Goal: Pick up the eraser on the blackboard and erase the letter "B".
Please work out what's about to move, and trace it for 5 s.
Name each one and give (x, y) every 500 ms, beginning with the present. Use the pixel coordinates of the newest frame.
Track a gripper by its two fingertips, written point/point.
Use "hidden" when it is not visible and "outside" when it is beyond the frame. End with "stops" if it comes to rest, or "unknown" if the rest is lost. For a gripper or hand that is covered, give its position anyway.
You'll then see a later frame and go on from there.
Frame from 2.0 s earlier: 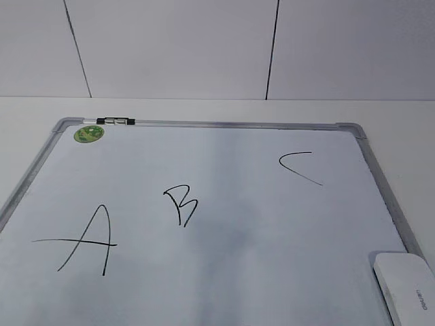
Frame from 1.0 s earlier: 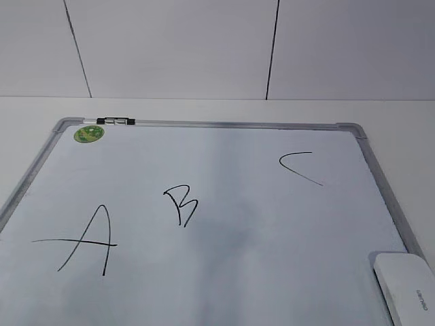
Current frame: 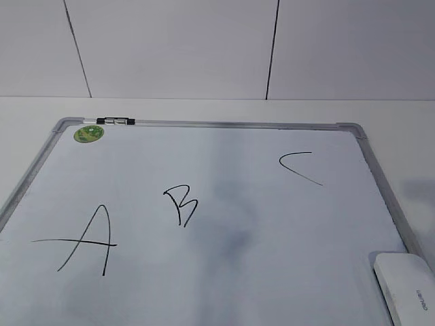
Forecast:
robot's left gripper: outside outside outside outside outside/(24, 146) outside/(36, 177) outside/(39, 179) stops
robot's right gripper: outside outside outside outside outside outside outside (420, 296)/outside (419, 287)/outside (400, 284)/outside (404, 282)/outside

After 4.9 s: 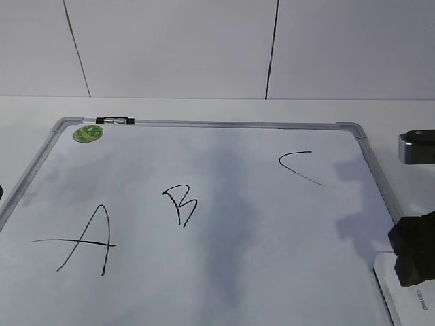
robot's left gripper: (1, 180)/(40, 179) (1, 180)/(40, 179) (1, 180)/(41, 178) (1, 181)/(40, 179) (1, 181)/(40, 179) (1, 181)/(40, 179) (1, 181)/(40, 179) (9, 199)/(47, 197) (22, 193)/(47, 191) (31, 206)/(53, 203) (31, 208)/(54, 206)
robot's right gripper: (408, 282)/outside (404, 305)/outside (397, 299)/outside (389, 306)/outside (386, 309)/outside (385, 312)/outside (390, 312)/outside (390, 312)/outside (390, 312)/outside (390, 311)/outside (389, 307)/outside

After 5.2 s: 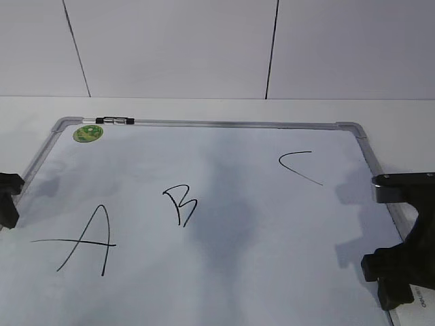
white board eraser: (411, 297) (407, 291) (392, 272) (323, 228) (237, 200) (194, 188) (196, 194) (187, 206) (180, 211) (211, 189) (195, 199)
robot's right gripper: (389, 307)/outside (390, 308)/outside (357, 264)/(407, 262) (293, 229)/(334, 222) (208, 199)/(242, 181) (163, 185)/(196, 170) (171, 199)/(203, 183) (158, 206)/(190, 191) (150, 214)/(182, 194) (194, 185)/(223, 168) (154, 210)/(187, 193)

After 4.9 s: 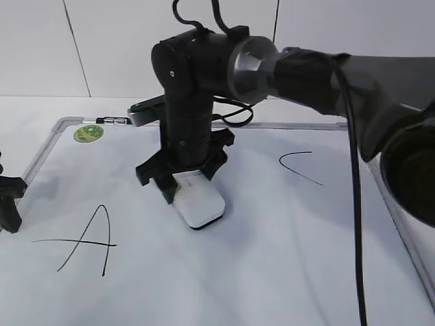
white board eraser: (195, 199) (194, 199) (192, 200) (247, 156) (313, 129) (394, 192) (403, 211) (393, 213) (386, 216) (383, 221) (384, 219)
robot's right gripper: (168, 201)/(199, 185) (132, 221)/(168, 206) (169, 199)/(199, 179) (170, 133)/(206, 116) (279, 122)/(320, 111) (355, 181)/(404, 176) (375, 201)/(423, 202) (370, 215)/(414, 215) (359, 209)/(401, 210) (358, 216)/(399, 216) (362, 216)/(403, 215)

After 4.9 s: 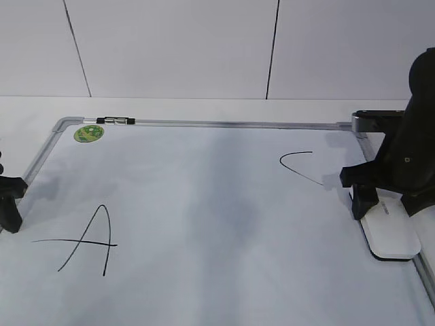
robot's left gripper: (33, 215)/(55, 213) (33, 215)/(56, 213) (33, 215)/(56, 213) (33, 215)/(56, 213) (28, 198)/(51, 197) outside/(26, 124) outside outside outside outside outside
robot's right gripper: (362, 216)/(403, 215) (362, 216)/(404, 215) (360, 219)/(406, 217) (353, 197)/(399, 196) (354, 155)/(401, 154) (369, 108)/(419, 106) outside outside outside outside outside

